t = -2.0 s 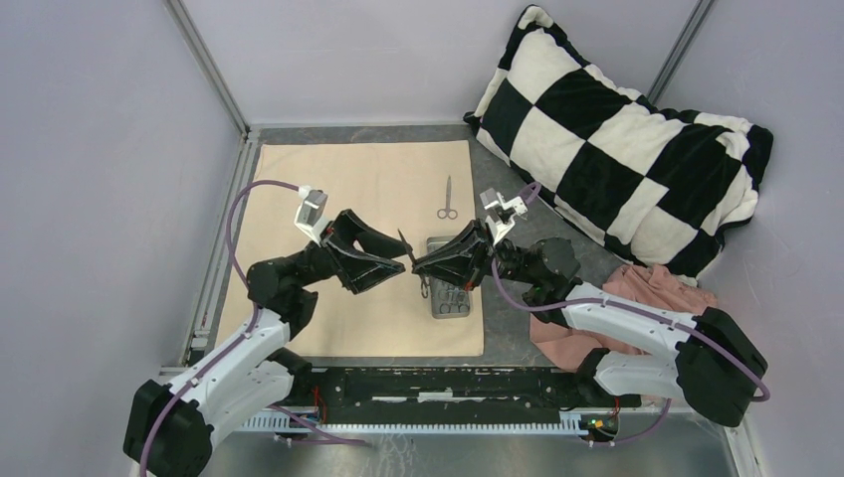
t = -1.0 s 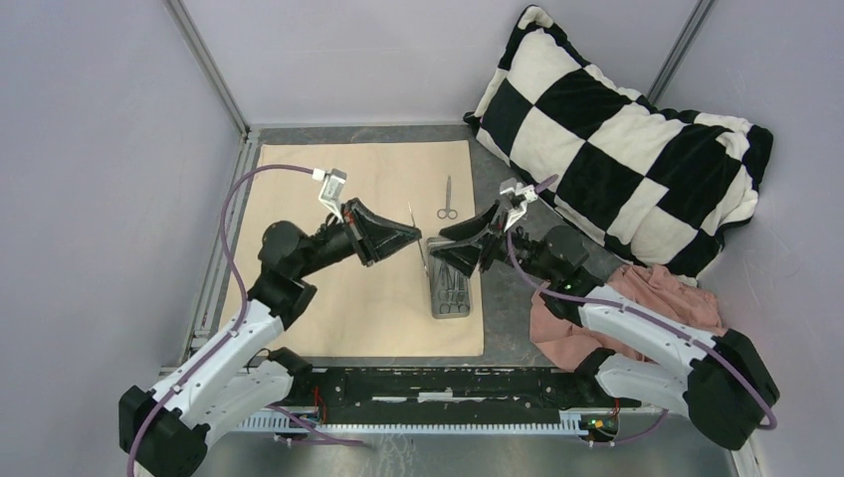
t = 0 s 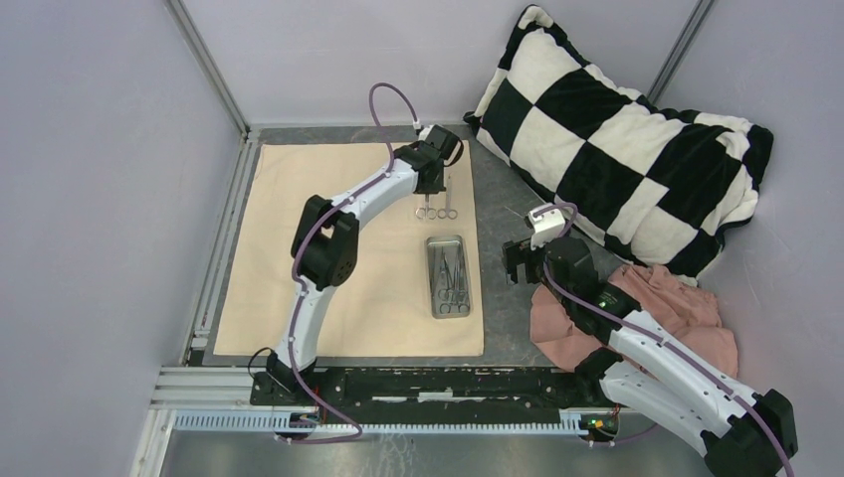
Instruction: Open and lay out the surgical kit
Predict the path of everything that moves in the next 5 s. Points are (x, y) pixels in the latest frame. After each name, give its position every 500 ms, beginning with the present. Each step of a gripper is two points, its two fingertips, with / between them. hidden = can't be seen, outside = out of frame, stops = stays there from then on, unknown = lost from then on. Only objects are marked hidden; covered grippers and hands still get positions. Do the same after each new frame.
robot's left gripper: (428, 189)/(428, 189) (424, 190)/(424, 190) (425, 189)/(425, 189) (426, 190)/(426, 190) (420, 191)/(432, 191) (378, 191)/(399, 190) (359, 246)/(380, 247) (357, 250)/(377, 252) (355, 252)/(376, 254) (361, 253)/(381, 256) (400, 250)/(415, 250)
robot's right gripper: (503, 257)/(539, 244) (505, 258)/(541, 245) (505, 258)/(541, 244) (504, 259)/(540, 245) (503, 260)/(538, 246) (472, 279)/(499, 265) (442, 272)/(469, 269) (451, 270)/(460, 270) (456, 274)/(457, 274) (460, 273)/(460, 273) (453, 265)/(453, 265)

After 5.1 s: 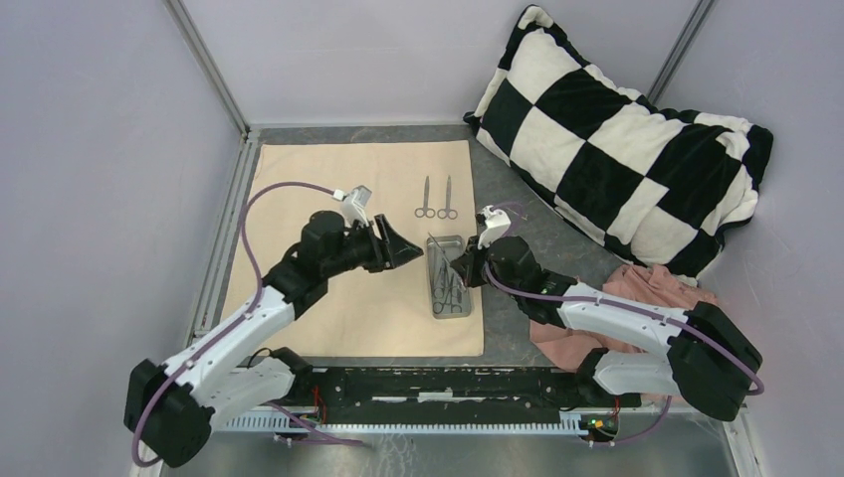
long steel scissors: (446, 266) (446, 270) (448, 277) (448, 278) (450, 276) (432, 282) (418, 287) stops
robot's left gripper: (408, 253)/(421, 250) (416, 269)/(426, 260) (394, 270)/(410, 259) (376, 265)/(395, 257) (374, 266)/(394, 259) (413, 248)/(426, 249) (398, 251)/(415, 246) (407, 271)/(418, 267) (414, 279)/(425, 275) (412, 281)/(419, 279) (415, 278)/(416, 278)
robot's right gripper: (452, 262)/(452, 262) (448, 268)/(448, 268) (442, 279)/(458, 274) (444, 279)/(454, 277) (457, 278)/(457, 278) (450, 259)/(450, 259) (438, 252)/(451, 244) (450, 259)/(468, 250) (480, 257)/(501, 248) (489, 257)/(510, 248) (491, 260)/(512, 251)

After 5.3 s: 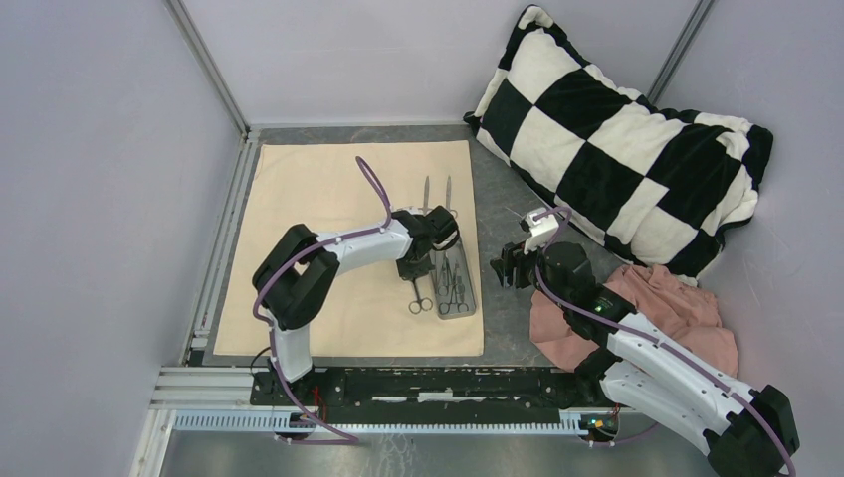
long steel scissors: (415, 286) (409, 243) (403, 200) stops
robot's left gripper: (411, 276)/(412, 276) (393, 243)/(394, 243) (403, 187)/(404, 187) (403, 180)/(404, 180) (401, 183)/(405, 183) (380, 195)/(398, 195) (371, 251)/(391, 250) (372, 252)/(391, 252) (371, 253)/(390, 253) (374, 254)/(394, 254) (379, 254)/(397, 254)
robot's right gripper: (491, 261)/(512, 251) (491, 262)/(512, 253) (493, 263)/(514, 255) (495, 264)/(516, 255) (494, 264)/(516, 255) (472, 265)/(493, 255) (441, 261)/(453, 256) (444, 270)/(453, 267) (448, 269)/(452, 267) (453, 263)/(453, 263) (447, 267)/(455, 263)

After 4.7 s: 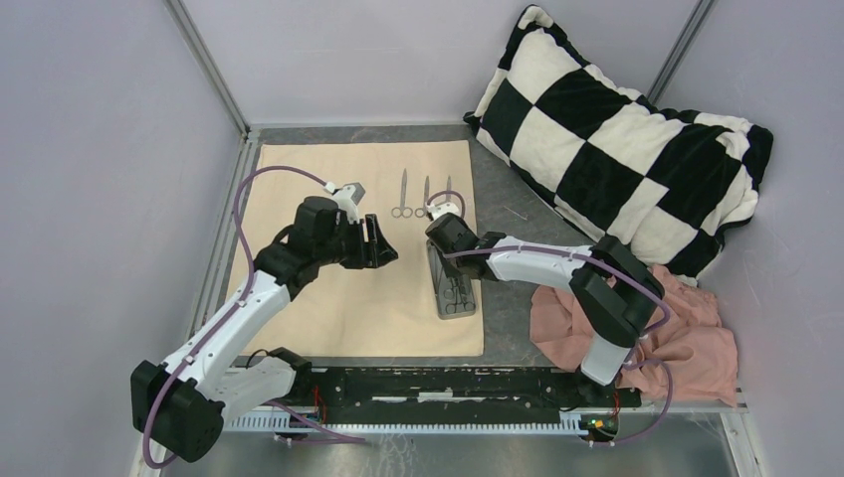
steel ring-handled forceps: (450, 287) (450, 287) (452, 286) (452, 286) (452, 286) (453, 284) (453, 275) (445, 252) (423, 255) (418, 261) (417, 252)
robot's left gripper: (378, 254)/(396, 254) (380, 255)/(398, 255) (380, 257)/(398, 257) (382, 257)/(400, 258) (384, 259)/(402, 259) (385, 260)/(403, 260) (385, 261)/(402, 261) (412, 261)/(421, 263) (417, 241)/(416, 253) (424, 256)/(423, 262) (423, 256)/(423, 256)
robot's right gripper: (449, 265)/(456, 262) (442, 265)/(452, 260) (448, 260)/(448, 260) (444, 256)/(444, 256) (445, 262)/(455, 256) (446, 266)/(451, 263) (451, 256)/(451, 256) (443, 247)/(443, 247) (418, 245)/(418, 245) stops

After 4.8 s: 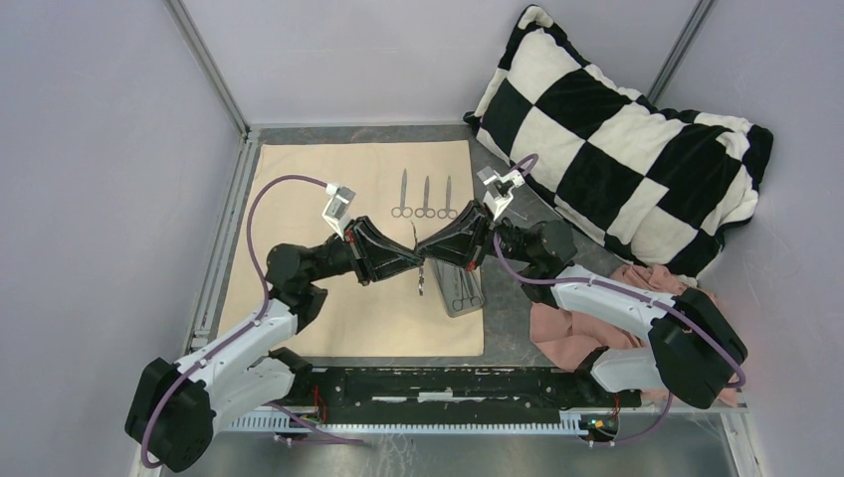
steel ring-handled forceps: (418, 261) (415, 233) (386, 203) (381, 201) stops
steel ring-handled forceps: (463, 287) (463, 287) (463, 287) (463, 287) (463, 287) (463, 287) (463, 287) (463, 287) (463, 287) (460, 284) (455, 272)
robot's left gripper: (424, 259)/(424, 259) (418, 227)/(418, 227) (387, 201)/(387, 201) (381, 196)/(381, 196) (379, 199)/(380, 199) (373, 198)/(382, 198) (361, 181)/(381, 180) (369, 193)/(388, 194) stops
robot's right gripper: (415, 248)/(415, 248) (449, 217)/(470, 207) (484, 248)/(513, 236) (485, 249)/(514, 236) (485, 249)/(514, 237) (479, 259)/(505, 246) (453, 278)/(466, 270) (459, 272)/(465, 269) (458, 275)/(462, 273) (453, 268)/(453, 268) (442, 244)/(442, 244)

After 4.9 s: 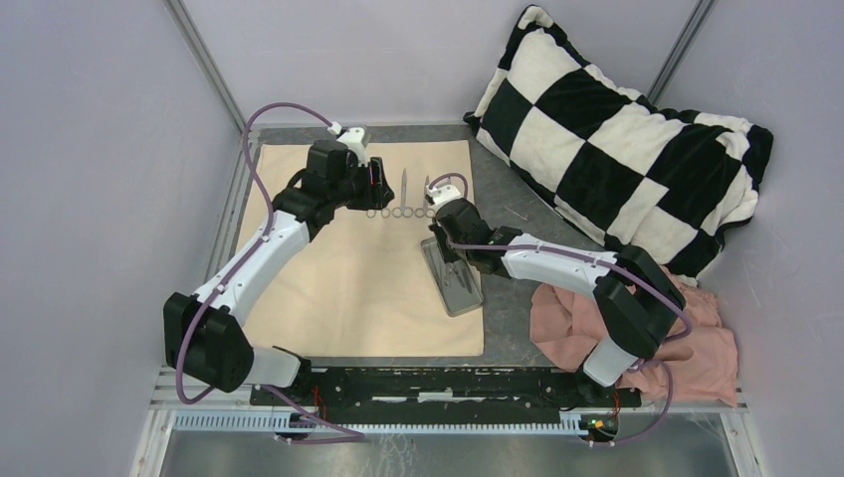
robot's left gripper: (374, 193)/(393, 194) (375, 194)/(394, 196) (377, 196)/(396, 197) (377, 196)/(396, 198) (388, 231)/(404, 232) (403, 257)/(413, 255) (408, 247)/(421, 243) (386, 225)/(405, 228) (373, 235)/(393, 240) (377, 235)/(396, 242) (388, 244)/(406, 248)
robot's right gripper: (443, 244)/(443, 244) (439, 251)/(450, 245) (444, 263)/(455, 258) (449, 260)/(449, 260) (451, 257)/(451, 257) (452, 251)/(452, 251) (452, 271)/(463, 266) (444, 276)/(454, 272) (449, 275)/(449, 275) (456, 264)/(456, 264) (457, 283)/(470, 277)

